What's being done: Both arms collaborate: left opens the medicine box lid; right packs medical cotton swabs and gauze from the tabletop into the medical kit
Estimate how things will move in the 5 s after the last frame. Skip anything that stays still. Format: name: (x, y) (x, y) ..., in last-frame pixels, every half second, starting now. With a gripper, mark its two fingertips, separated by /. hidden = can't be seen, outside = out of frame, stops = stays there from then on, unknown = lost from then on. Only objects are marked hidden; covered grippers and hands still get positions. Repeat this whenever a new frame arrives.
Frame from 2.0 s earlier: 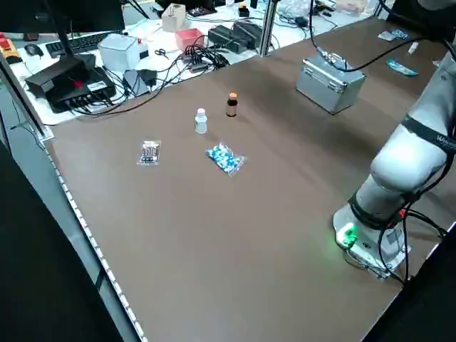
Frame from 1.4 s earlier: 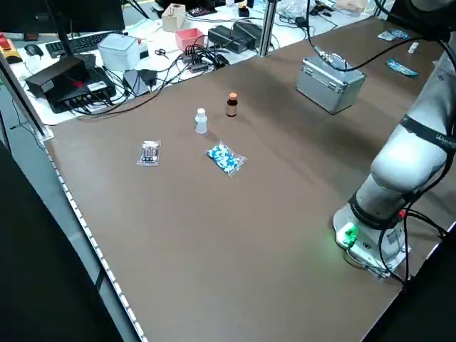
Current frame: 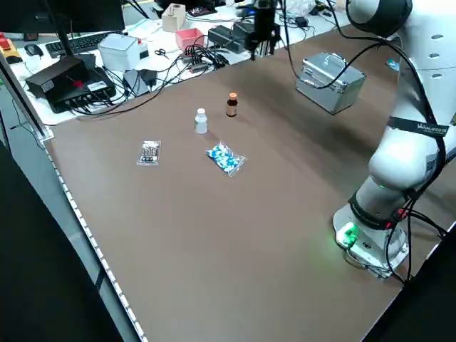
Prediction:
left gripper: (253, 60)/(272, 54) (287, 58)/(306, 50) (309, 59)/(326, 49) (325, 60)/(338, 50) (333, 63)/(344, 52) (334, 67)/(345, 57) (335, 66)/(342, 60) (336, 64)/(340, 62) (335, 62)/(338, 60) (333, 59)/(336, 57) (331, 57)/(334, 55)
right gripper: outside outside outside outside outside (344, 63)/(353, 67) (344, 67)/(353, 72) (343, 72)/(353, 77) stops

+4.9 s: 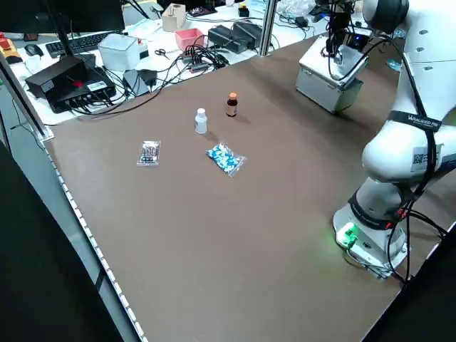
left gripper: (331, 57)/(334, 55) (326, 57)/(329, 55) (322, 58)/(324, 55) (316, 58)/(320, 55) (308, 58)/(314, 54) (293, 48)/(305, 42) (274, 31)/(292, 24) outside outside outside outside

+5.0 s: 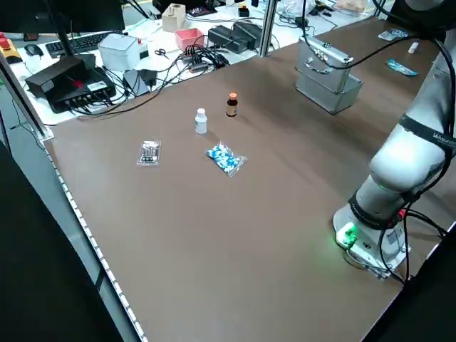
blue cotton swab packet: (402, 68) (402, 68) (402, 68) (402, 68) (402, 68) (401, 65) (401, 62) (386, 46) (370, 52) (355, 71) hidden
right gripper: outside outside outside outside (396, 65)/(403, 63) (396, 63)/(401, 62) (397, 62)/(400, 61) (382, 45)/(385, 45) (368, 45)/(371, 45) (355, 54)/(359, 55) (347, 52)/(353, 54)

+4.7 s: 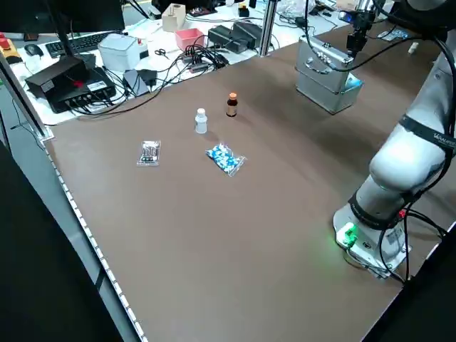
right gripper: (348, 58)/(353, 60) (347, 47)/(353, 48) (345, 36)/(353, 37) (337, 47)/(345, 50) (329, 59)/(338, 62) (331, 59)/(339, 62) (333, 60)/(339, 62) (335, 57)/(340, 59) (336, 47)/(341, 48) (335, 48)/(344, 51) (334, 50)/(346, 53)

